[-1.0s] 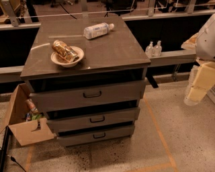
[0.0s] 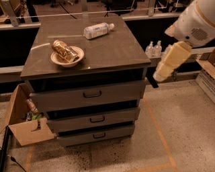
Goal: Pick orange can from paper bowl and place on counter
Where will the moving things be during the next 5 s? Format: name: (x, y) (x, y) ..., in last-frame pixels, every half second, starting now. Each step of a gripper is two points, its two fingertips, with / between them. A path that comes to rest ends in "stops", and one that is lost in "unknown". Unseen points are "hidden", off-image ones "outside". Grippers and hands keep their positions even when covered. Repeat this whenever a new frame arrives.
robot gripper: (157, 78)/(167, 33) (141, 74)/(156, 34) (125, 69)/(146, 35) (111, 63)/(135, 33) (99, 53)/(124, 26) (67, 47)/(94, 22) (48, 47)/(76, 24) (40, 50)/(68, 28) (43, 50)/(71, 31) (49, 54)/(73, 37) (57, 56)/(71, 45)

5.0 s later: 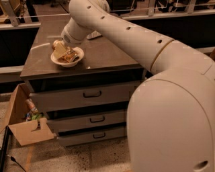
orange can: (65, 51) (66, 46) (66, 40) (72, 36) (87, 35) (96, 41) (100, 44) (98, 44) (94, 47) (93, 50) (93, 50)
robot gripper: (57, 56)/(71, 45) (59, 50)/(71, 41) (60, 44)/(71, 36) (67, 39)/(77, 33) (82, 39)/(92, 32) (91, 44)/(101, 37) (94, 47)/(104, 41) (92, 47)/(103, 40) (87, 50)/(101, 42) (80, 52)/(105, 39) (85, 49)/(110, 35)

